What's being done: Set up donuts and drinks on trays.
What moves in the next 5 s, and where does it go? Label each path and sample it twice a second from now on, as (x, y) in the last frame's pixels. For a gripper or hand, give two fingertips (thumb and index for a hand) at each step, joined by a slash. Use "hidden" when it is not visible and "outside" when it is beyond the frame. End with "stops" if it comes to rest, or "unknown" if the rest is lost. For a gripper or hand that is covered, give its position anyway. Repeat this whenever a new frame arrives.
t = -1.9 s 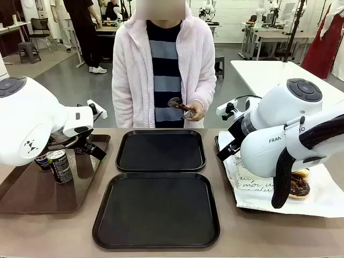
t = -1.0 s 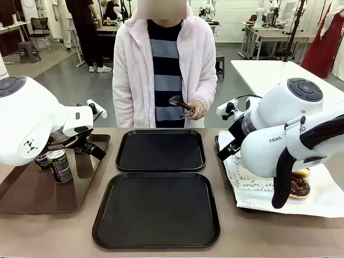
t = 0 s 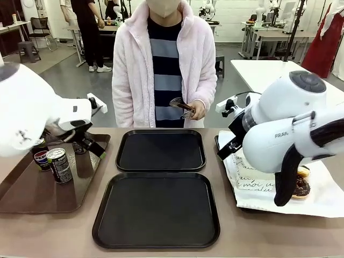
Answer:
metal tongs: (185, 108) (186, 108) (186, 108) (186, 109) (187, 109) (191, 108) (207, 109) (254, 114) (300, 119) (303, 123) (290, 123)
red glazed donut: hidden hidden hidden (279, 150) (279, 150) (279, 150) (279, 150) (279, 150) (279, 150) (278, 150) (276, 143)
hand on the left: outside outside outside outside outside outside outside outside outside (133, 129)/(130, 134) (169, 106)/(168, 113)
hand on the right: (188, 105)/(191, 118) (188, 106)/(192, 118) (189, 106)/(192, 118) (189, 107)/(192, 119) (190, 107)/(193, 119) (195, 106)/(198, 118) (213, 107)/(218, 117) (255, 110)/(263, 121) (297, 114)/(309, 124) (300, 117)/(309, 128) (292, 116)/(301, 121)
robot's left gripper: (102, 155)/(85, 142) (61, 158)/(49, 140) (55, 160)/(43, 142) (52, 150)/(38, 145) (13, 134)/(2, 149) outside outside outside outside outside outside
robot's right gripper: (240, 145)/(222, 157) (287, 153)/(270, 173) (295, 154)/(280, 175) (296, 158)/(281, 165) outside outside outside stops

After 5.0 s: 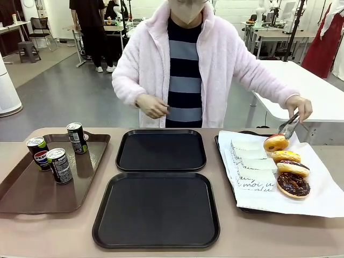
black Pepsi can: (60, 166) (60, 166) (60, 166) (60, 166) (60, 166) (60, 166) (60, 166) (60, 166) (60, 166) (60, 166) (53, 158)
metal tongs: (290, 123) (269, 117) (248, 111) (227, 105) (193, 107) (191, 104) (195, 105) (200, 108) (192, 111) (182, 110) (191, 111)
red glazed donut: (276, 143) (256, 130) (236, 117) (216, 104) (166, 113) (158, 129) (173, 169) (191, 214) stops
white printed paper holder: (247, 149) (222, 143) (197, 136) (173, 130) (158, 126) (160, 138) (174, 176) (191, 220) stops
hand on the left: (169, 106)/(168, 113) (166, 110)/(166, 118) (164, 114)/(164, 123) (162, 118)/(161, 128) (146, 113)/(145, 124) (147, 125)/(146, 135) (160, 162)/(157, 174) (176, 205)/(171, 219) (144, 141)/(144, 147) (124, 120)/(126, 125) (125, 119)/(127, 124)
hand on the right: (292, 116)/(301, 121) (272, 111)/(280, 118) (252, 106)/(259, 115) (232, 101)/(238, 112) (201, 103)/(200, 110) (199, 104)/(200, 115) (199, 104)/(203, 115) (198, 103)/(204, 114) (193, 108)/(199, 120) (183, 109)/(188, 121) (193, 109)/(198, 121)
robot's left gripper: outside (20, 114)/outside (57, 143)/(27, 142) (60, 146)/(31, 145) (61, 146)/(31, 145) (66, 149)/(37, 148) (72, 156)/(44, 156) (74, 161)/(46, 161) (73, 163)/(45, 163) (70, 165)/(50, 165) (68, 164)/(51, 164)

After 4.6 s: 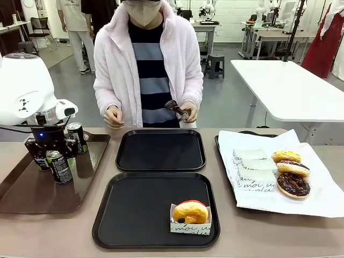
black Pepsi can: (60, 166) (51, 156) (43, 145) (40, 146) (40, 146) (48, 143) (66, 142) (101, 149) (118, 156) (122, 162) (114, 174)
metal tongs: (180, 110) (193, 111) (207, 112) (287, 120) (309, 129) (293, 119) (267, 103) (248, 99) (209, 106) (209, 103) (219, 100)
yellow glazed donut: (285, 158) (285, 158) (285, 158) (285, 158) (285, 157) (281, 135) (269, 106) (239, 96) (184, 111) (176, 128) (185, 169)
white printed paper holder: (250, 158) (250, 158) (250, 158) (250, 158) (250, 158) (250, 158) (243, 154) (211, 134) (178, 128) (178, 137) (187, 176)
hand on the left: (120, 119)/(123, 124) (126, 119)/(128, 124) (132, 119)/(134, 124) (139, 120)/(141, 125) (142, 120)/(144, 125) (181, 131)/(184, 140) (225, 141)/(229, 155) (197, 126)/(200, 134) (165, 118)/(167, 128) (163, 127)/(165, 137) (170, 163)/(169, 175)
hand on the right: (181, 109)/(186, 121) (195, 109)/(201, 121) (210, 110)/(217, 121) (286, 114)/(298, 123) (307, 123)/(314, 133) (289, 114)/(295, 124) (261, 102)/(267, 110) (247, 96)/(253, 107) (215, 102)/(218, 110) (215, 99)/(221, 111) (221, 96)/(229, 108)
robot's left gripper: (66, 166)/(55, 166) (67, 162)/(50, 162) (54, 143)/(34, 144) (52, 143)/(31, 144) (52, 143)/(31, 144) (53, 143)/(33, 143) (77, 139)/(58, 138) (112, 147)/(96, 144) (128, 157)/(112, 151) (133, 163)/(117, 158) (130, 176)/(116, 168)

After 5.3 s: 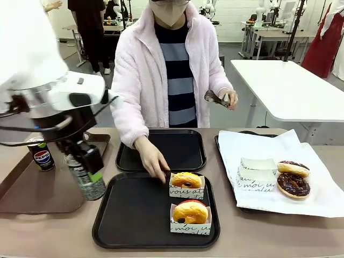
black Pepsi can: (86, 176) (93, 176) (117, 171) (130, 176) (133, 180) (135, 182) stops
metal tongs: (219, 99) (199, 103) (189, 103) (187, 106) (231, 114) (286, 124) (305, 126) (301, 125) (291, 123) (261, 120) (251, 117)
pale donut with dark icing: (293, 169) (293, 169) (293, 169) (293, 169) (293, 169) (293, 169) (291, 162) (287, 150) (280, 139) (262, 126) (255, 120)
hand on the left: (169, 170)/(164, 182) (144, 129)/(141, 136) outside outside outside outside outside outside outside (221, 142)/(226, 150) (237, 151)/(236, 158)
hand on the right: (221, 96)/(229, 108) (202, 101)/(209, 113) (193, 102)/(199, 114) (192, 103)/(197, 115) (232, 110)/(241, 120) (283, 117)/(296, 125) (302, 119)/(316, 125) (299, 116)/(311, 122) (290, 115)/(301, 120) (255, 116)/(264, 121) (244, 114)/(252, 120)
robot's left gripper: (99, 179)/(86, 168) (96, 182)/(82, 172) (129, 171)/(115, 164) (141, 177)/(127, 172) (143, 183)/(129, 177) (147, 184)/(128, 175) (149, 181)/(127, 171) (148, 167)/(124, 157) (145, 169)/(119, 161) (146, 169)/(120, 161) (104, 162)/(77, 158)

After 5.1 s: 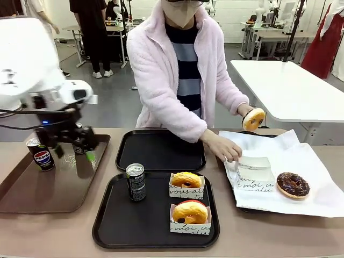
metal tongs: (250, 116) (243, 112) (212, 108) (194, 107) (189, 106) (198, 102) (207, 100) (204, 103) (201, 101) (206, 105) (226, 117)
pale donut with dark icing: (254, 119) (239, 111) (197, 106) (171, 110) (162, 119) (170, 130) (182, 147) (183, 153) stops
white printed paper holder: (254, 165) (195, 134) (172, 129) (162, 127) (162, 128) (170, 137) (182, 152) (184, 157) stops
hand on the left: (241, 153)/(238, 160) (184, 124)/(184, 135) (161, 118)/(162, 129) (152, 115)/(152, 125) (151, 116)/(151, 126) (157, 127)/(159, 136) (167, 140)/(168, 150) (151, 123)/(152, 131) (138, 117)/(138, 123) (131, 114)/(132, 119) (134, 113)/(135, 118)
hand on the right: (243, 114)/(251, 119) (240, 109)/(246, 119) (216, 104)/(220, 113) (201, 102)/(202, 109) (196, 102)/(196, 109) (202, 101)/(204, 112) (208, 102)/(210, 114) (205, 105)/(205, 116) (197, 104)/(196, 115) (198, 105)/(200, 116) (214, 110)/(222, 120)
robot's left gripper: (91, 160)/(63, 157) (68, 155)/(38, 156) (68, 155)/(38, 155) (45, 132)/(14, 138) (48, 134)/(20, 139) (48, 134)/(19, 139) (48, 140)/(21, 142) (51, 144)/(26, 145) (52, 147)/(26, 148) (52, 149)/(26, 149) (51, 151)/(29, 151)

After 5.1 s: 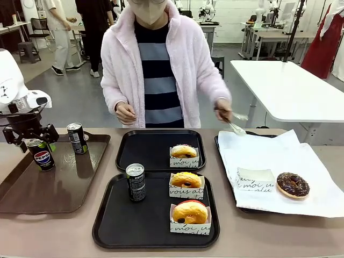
black Pepsi can: (41, 154) (40, 154) (38, 149) (27, 135) (18, 125) (17, 125) (24, 125) (56, 124) (68, 122) (75, 122) (107, 118)
metal tongs: (230, 119) (268, 142) (285, 153) (276, 140) (260, 123) (247, 115) (228, 109) (198, 99) (184, 97) (189, 97) (210, 98)
chocolate sprinkle donut: (293, 185) (293, 185) (293, 186) (282, 161) (266, 132) (254, 122) (231, 112) (186, 101) (160, 105) (161, 110) (170, 122)
white printed paper holder: (256, 180) (256, 180) (256, 180) (256, 180) (255, 178) (254, 176) (196, 117) (157, 119) (160, 115) (161, 116) (170, 129)
hand on the left: (134, 112)/(135, 118) (140, 111)/(141, 116) (144, 110)/(145, 115) (170, 115)/(169, 120) (210, 134)/(207, 141) (247, 168)/(244, 179) (184, 114)/(185, 122) (146, 108)/(148, 118) (147, 106)/(150, 115) (149, 107)/(152, 116) (159, 121)/(161, 130)
hand on the right: (218, 111)/(227, 120) (254, 132)/(266, 138) (272, 142)/(284, 149) (263, 131)/(274, 137) (246, 117)/(257, 120) (233, 111)/(243, 114) (222, 106)/(230, 112) (203, 97)/(204, 105) (196, 95)/(196, 101) (196, 96)/(196, 103) (200, 99)/(201, 110)
robot's left gripper: (48, 153)/(33, 153) (46, 152)/(37, 152) (49, 149)/(33, 150) (37, 132)/(19, 134) (29, 120)/(10, 121) (29, 121)/(9, 122) (30, 122)/(11, 122) (72, 120)/(55, 120) (79, 120)/(63, 119) (84, 120)/(68, 119) (117, 118)/(104, 115)

